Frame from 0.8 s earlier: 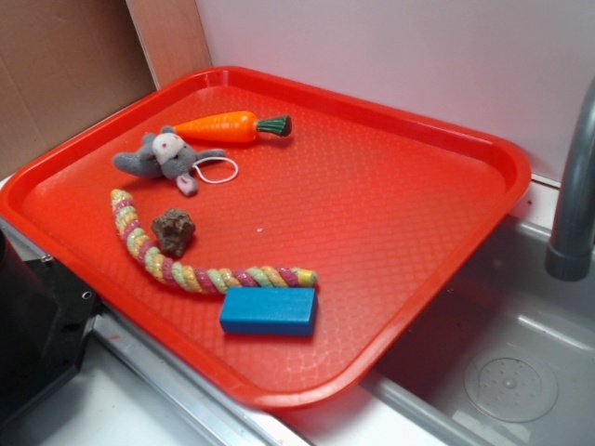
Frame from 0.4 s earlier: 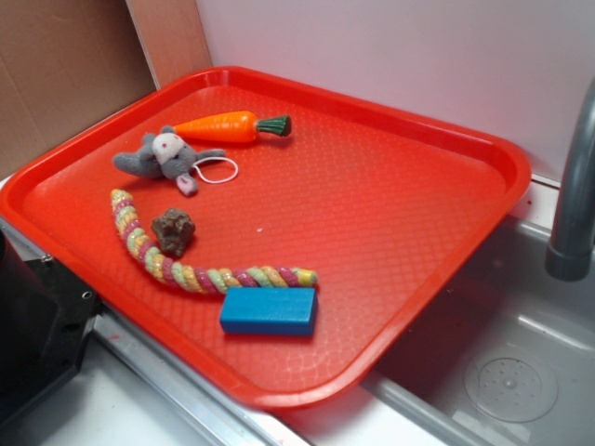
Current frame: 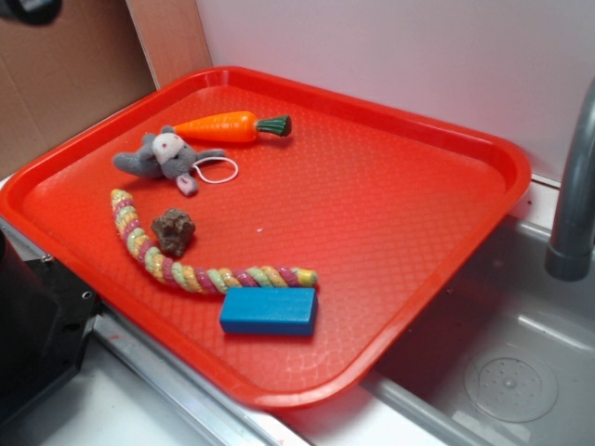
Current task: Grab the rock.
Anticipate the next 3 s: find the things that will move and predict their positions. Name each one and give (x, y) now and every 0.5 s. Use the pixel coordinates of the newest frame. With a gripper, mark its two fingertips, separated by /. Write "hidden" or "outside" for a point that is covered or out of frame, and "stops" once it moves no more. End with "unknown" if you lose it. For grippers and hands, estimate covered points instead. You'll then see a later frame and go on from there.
brown rock: (173, 231) (173, 231) (173, 231) (173, 231) (171, 234) (152, 186) (138, 82)
robot's right gripper: (1, 12)/(50, 18) (67, 108)/(125, 118) (128, 182)/(187, 199) (152, 221)/(209, 244) (165, 236)/(205, 254) (139, 198)/(176, 218) (131, 91)/(169, 107)

